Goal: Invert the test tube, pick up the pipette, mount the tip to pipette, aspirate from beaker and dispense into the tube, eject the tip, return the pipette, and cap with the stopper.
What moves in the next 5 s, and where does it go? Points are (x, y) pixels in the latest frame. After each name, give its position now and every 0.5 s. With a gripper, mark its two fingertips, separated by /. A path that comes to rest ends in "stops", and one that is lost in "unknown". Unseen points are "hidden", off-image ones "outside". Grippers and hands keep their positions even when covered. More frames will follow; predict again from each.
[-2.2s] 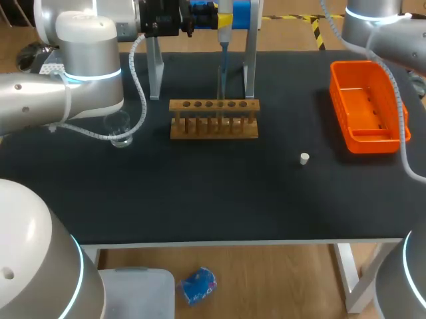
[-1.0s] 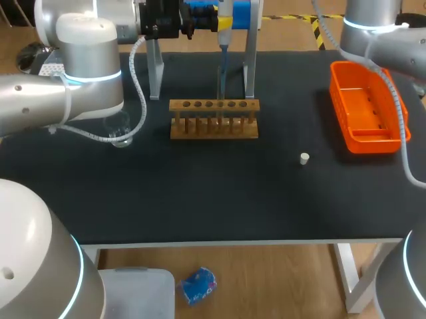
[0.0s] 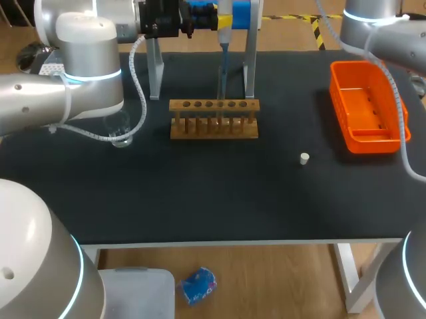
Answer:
white and blue pipette: (226, 17) (226, 17) (226, 17) (226, 17) (226, 17) (226, 17) (226, 17) (226, 16) (226, 15) (226, 12) (227, 4)
translucent blue pipette tip: (223, 84) (223, 84) (223, 84) (223, 84) (223, 84) (223, 84) (223, 84) (223, 83) (223, 82) (223, 80) (223, 71)
robot's left gripper: (230, 11)/(232, 17) (230, 11)/(232, 16) (230, 11)/(232, 16) (230, 11)/(232, 16) (230, 11)/(232, 16) (230, 11)/(232, 16) (230, 11)/(232, 16) (230, 11)/(232, 16) (230, 11)/(232, 16) (231, 5)/(233, 10) outside/(234, 1)
robot's right gripper: outside outside outside outside (267, 33)/(256, 13) (266, 40)/(256, 19) (259, 67)/(250, 45) (251, 88)/(244, 65) (248, 93)/(243, 69) stops

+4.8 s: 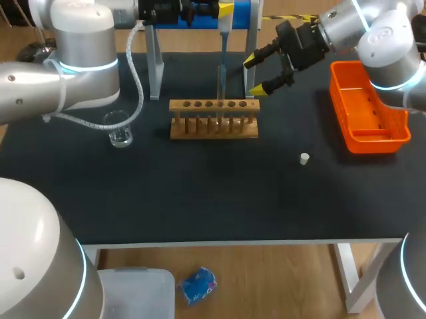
white and blue pipette: (226, 5) (227, 1) (231, 0) (236, 2) (241, 22) (244, 53) (242, 67) (242, 77) (242, 89) (242, 94) (242, 96)
translucent blue pipette tip: (223, 74) (224, 65) (226, 56) (228, 60) (228, 85) (228, 112) (228, 125) (230, 134) (233, 144) (234, 149) (234, 150)
robot's left gripper: outside/(234, 5) outside outside outside (248, 10)/(250, 19) (250, 51)/(252, 60) (249, 53)/(251, 62) (246, 74)/(248, 82) (247, 84)/(249, 92) stops
robot's right gripper: (248, 93)/(243, 69) (248, 93)/(243, 69) (248, 93)/(243, 69) (249, 88)/(243, 64) (272, 84)/(263, 56) (277, 105)/(268, 74) (277, 108)/(269, 77) (272, 112)/(263, 84) (254, 120)/(245, 93) (238, 121)/(231, 93) (234, 117)/(229, 97)

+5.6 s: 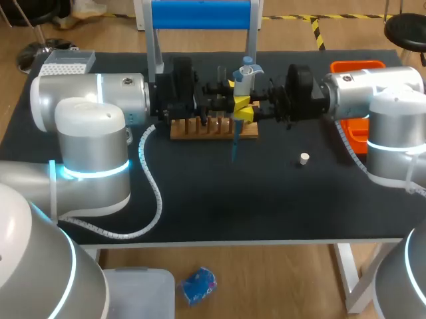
white and blue pipette: (242, 97) (242, 97) (256, 92) (270, 88) (312, 67) (361, 53) (401, 54) (414, 53) (412, 50) (409, 47) (405, 44)
translucent blue pipette tip: (234, 152) (234, 152) (247, 148) (260, 143) (293, 126) (337, 113) (373, 113) (384, 112) (383, 108) (381, 105) (378, 102)
robot's left gripper: (247, 89)/(249, 97) (246, 89)/(248, 97) (221, 64)/(234, 89) (210, 62)/(226, 90) (212, 57)/(229, 85) (247, 33)/(265, 63) (277, 25)/(296, 53) (286, 23)/(305, 52) (286, 23)/(305, 52) (286, 23)/(306, 52) (290, 17)/(309, 46)
robot's right gripper: (231, 112)/(228, 102) (230, 110)/(228, 102) (236, 107)/(234, 99) (258, 100)/(256, 92) (299, 78)/(297, 70) (347, 66)/(346, 58) (391, 65)/(391, 57) (403, 64)/(404, 57) (397, 56)/(396, 49) (392, 54)/(391, 47) (392, 54)/(391, 47)

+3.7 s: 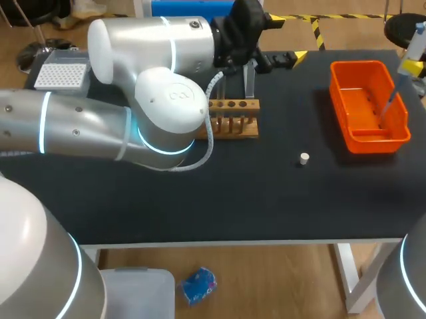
white and blue pipette: (414, 51) (411, 49) (407, 46) stops
translucent blue pipette tip: (385, 110) (382, 107) (379, 104) stops
robot's left gripper: (286, 23)/(305, 51) (286, 23)/(305, 52) (286, 23)/(306, 52) (303, 8)/(323, 36) (358, 5)/(368, 14) (387, 5)/(387, 5) (389, 4)/(389, 4) (404, 3)/(404, 3) (413, 5)/(413, 5) (414, 8)/(414, 8) (416, 13)/(416, 13)
robot's right gripper: (401, 61)/(400, 54) (394, 54)/(393, 47) stops

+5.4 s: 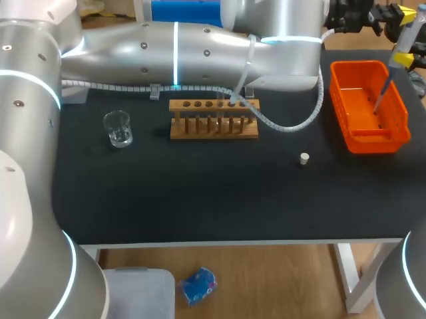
white and blue pipette: (405, 45) (405, 45) (405, 44) (405, 44) (405, 44) (405, 44) (405, 44) (405, 44) (375, 58) (332, 82) (315, 88)
robot's left gripper: (416, 14)/(416, 14) (414, 20)/(414, 20) (415, 9)/(415, 9) outside/(407, 9) (368, 29)/(385, 55) (354, 27)/(370, 54) (344, 30)/(357, 58) (289, 53)/(302, 80) (250, 63)/(256, 89) (222, 72)/(230, 98) (220, 73)/(228, 99)
robot's right gripper: (392, 54)/(391, 48) (392, 56)/(390, 50) (392, 54)/(391, 48) (392, 54)/(391, 47) (392, 54)/(391, 47) (392, 54)/(391, 47) (392, 54)/(391, 47) (392, 54)/(391, 47) (362, 70)/(360, 63) (320, 95)/(318, 87) (320, 94)/(317, 86)

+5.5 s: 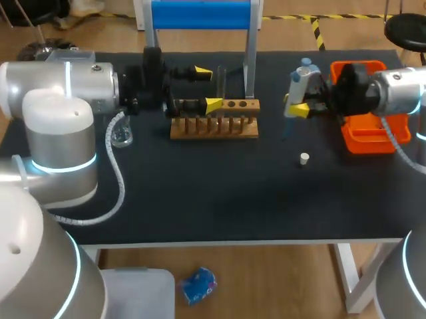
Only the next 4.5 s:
white and blue pipette: (297, 95) (267, 101) (246, 103) (231, 103) (225, 103) (224, 103) (224, 102) (210, 85) (196, 72) (184, 57)
robot's left gripper: (213, 75)/(222, 99) (218, 77)/(227, 104) (222, 79)/(232, 105) (223, 81)/(234, 107) (224, 85)/(232, 104) (226, 90)/(231, 100) (227, 91)/(230, 98) (211, 74)/(215, 81) (198, 60)/(203, 66) (181, 45)/(188, 48)
robot's right gripper: (287, 108)/(284, 100) (257, 115)/(253, 108) (237, 116)/(233, 109) (223, 117)/(219, 109) (216, 117)/(211, 110) (216, 117)/(211, 110) (216, 117)/(211, 110) (233, 124)/(219, 101) (252, 117)/(240, 92) (277, 97)/(272, 73)

